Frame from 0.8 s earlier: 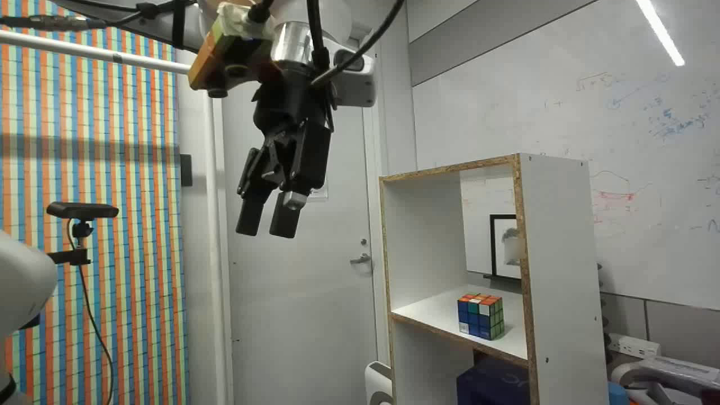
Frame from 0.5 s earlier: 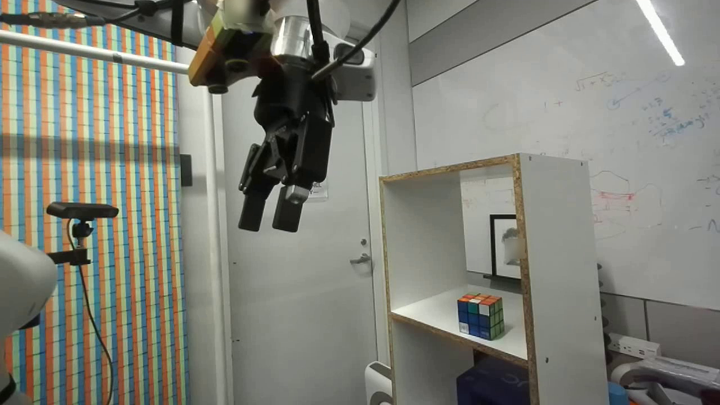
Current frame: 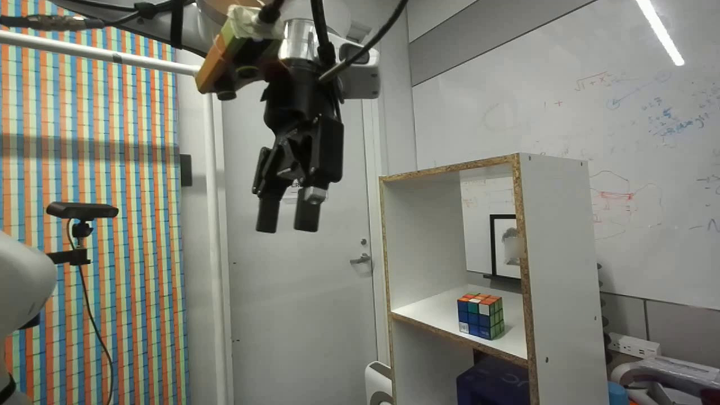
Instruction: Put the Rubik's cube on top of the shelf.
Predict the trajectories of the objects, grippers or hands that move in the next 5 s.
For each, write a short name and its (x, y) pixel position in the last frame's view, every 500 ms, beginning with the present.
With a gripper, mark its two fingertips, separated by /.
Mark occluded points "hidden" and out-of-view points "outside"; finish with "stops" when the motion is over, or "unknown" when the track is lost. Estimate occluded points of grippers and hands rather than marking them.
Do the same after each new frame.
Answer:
Rubik's cube: (480, 316) (480, 316) (480, 316) (480, 316) (480, 316) (484, 318) (446, 298) (411, 230) (420, 171) (435, 151) (449, 137)
gripper: (308, 230)/(270, 232) (423, 254)/(379, 253) (460, 306)/(417, 294) (490, 299)/(447, 288) (501, 313)/(463, 302) (500, 318)/(471, 309) (463, 299)/(434, 290) (425, 226)/(400, 224) (433, 168)/(411, 170) (440, 127)/(421, 131) (465, 134)/(445, 137)

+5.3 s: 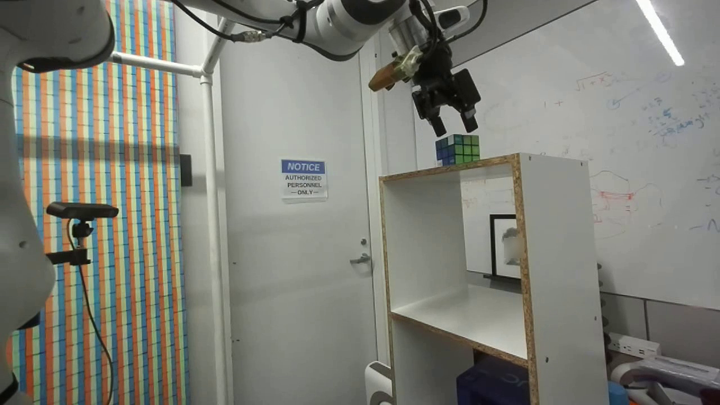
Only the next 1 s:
gripper: (474, 130)/(445, 135) (443, 101)/(417, 111) (397, 89)/(374, 107)

